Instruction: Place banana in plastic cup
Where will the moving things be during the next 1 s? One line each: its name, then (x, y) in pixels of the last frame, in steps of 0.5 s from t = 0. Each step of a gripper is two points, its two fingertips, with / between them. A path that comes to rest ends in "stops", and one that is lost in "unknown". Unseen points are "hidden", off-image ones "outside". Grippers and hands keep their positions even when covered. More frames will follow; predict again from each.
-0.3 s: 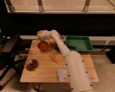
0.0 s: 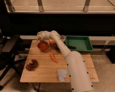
robot's right gripper: (38, 36)/(40, 31) (38, 38)/(42, 29) (38, 36)/(42, 28)

